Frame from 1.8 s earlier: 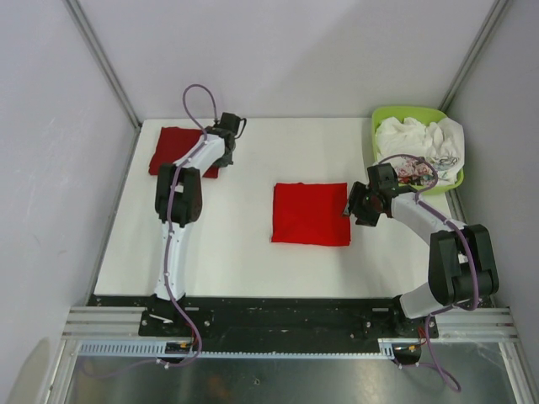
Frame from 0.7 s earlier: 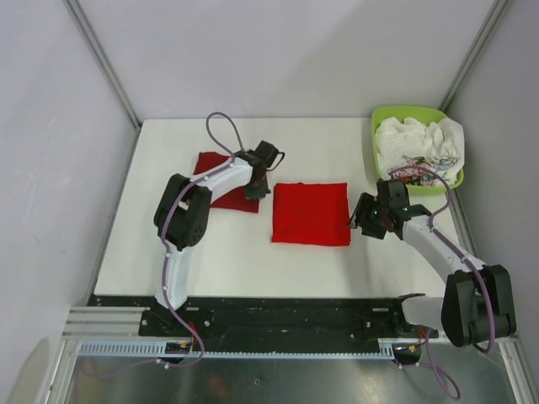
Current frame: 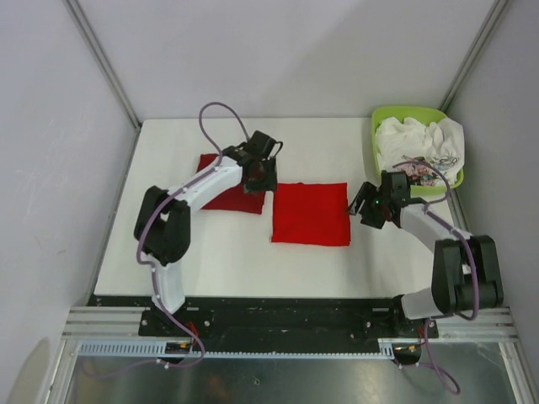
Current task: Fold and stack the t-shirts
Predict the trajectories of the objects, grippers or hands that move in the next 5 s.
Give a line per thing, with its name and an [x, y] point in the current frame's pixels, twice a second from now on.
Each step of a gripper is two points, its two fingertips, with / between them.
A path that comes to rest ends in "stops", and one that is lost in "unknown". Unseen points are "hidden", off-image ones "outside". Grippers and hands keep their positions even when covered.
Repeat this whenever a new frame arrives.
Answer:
robot's left gripper: [260, 193]/[275, 192] [260, 223]/[272, 222] [270, 228]/[282, 228] [269, 241]/[280, 240] [275, 241]/[283, 240] [279, 242]/[279, 242] [279, 242]/[279, 242] [277, 241]/[277, 241] [274, 241]/[274, 241] [269, 241]/[269, 241] [266, 242]/[266, 242]
robot's right gripper: [345, 212]/[360, 220] [340, 192]/[353, 199] [339, 189]/[351, 195] [336, 187]/[348, 193] [335, 186]/[347, 191] [335, 186]/[347, 191] [335, 186]/[347, 192] [335, 187]/[347, 192] [334, 186]/[346, 192] [329, 186]/[342, 192] [324, 189]/[334, 193]

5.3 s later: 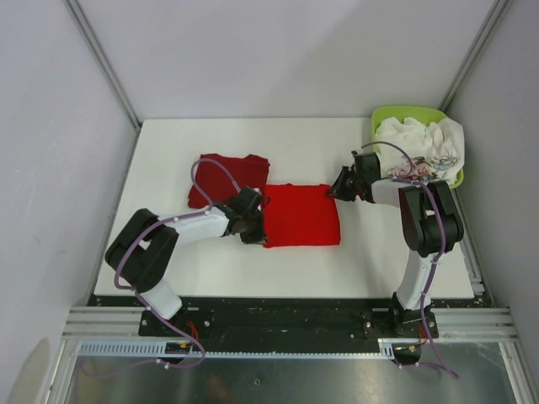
bright red folded t-shirt: [301, 215] [301, 218] [302, 219] [305, 216] [302, 205] [283, 189] [264, 185] [245, 181] [230, 179] stops
robot's left gripper: [266, 242]/[266, 242] [265, 236]/[265, 236] [269, 231]/[269, 231] [272, 226]/[272, 226] [272, 218]/[272, 218] [248, 202]/[248, 202] [218, 196]/[218, 196] [201, 194]/[201, 194] [193, 193]/[193, 193] [192, 197]/[192, 197] [183, 203]/[194, 196]
robot's right gripper: [327, 195]/[328, 195] [331, 198]/[331, 198] [330, 196]/[330, 196] [332, 195]/[332, 195] [332, 182]/[332, 182] [314, 165]/[314, 165] [277, 153]/[277, 153] [264, 154]/[264, 154] [260, 154]/[260, 154] [260, 158]/[260, 158] [259, 154]/[274, 158]

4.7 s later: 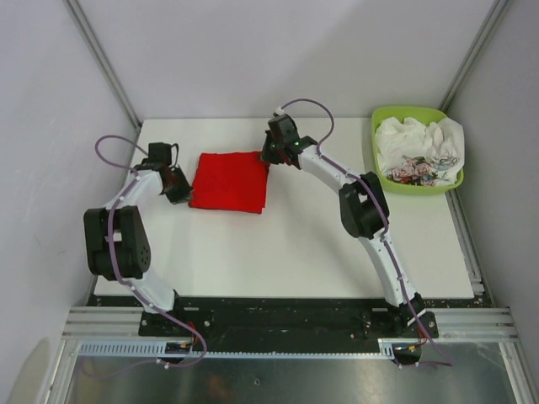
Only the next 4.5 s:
dark red folded t-shirt: [230, 183] [230, 183] [230, 183] [230, 183] [226, 182] [206, 168] [190, 159] [177, 155] stops
bright red folded t-shirt: [229, 182] [229, 182] [229, 183] [229, 183] [225, 181] [205, 167] [189, 158] [176, 154] stops
robot's left gripper: [191, 200]/[191, 200] [175, 190]/[192, 180] [234, 185]/[251, 184] [270, 200]/[286, 202] [261, 203]/[274, 206] [237, 188]/[249, 189] [223, 174]/[233, 174] [211, 172]/[221, 172] [234, 176]/[246, 176] [246, 192]/[269, 193]
robot's right gripper: [261, 159]/[261, 159] [269, 152]/[287, 157] [311, 166]/[329, 175] [320, 169]/[338, 178] [321, 174]/[339, 183] [319, 174]/[338, 182] [318, 175]/[337, 183] [321, 175]/[339, 183] [326, 173]/[345, 182] [320, 171]/[341, 178]

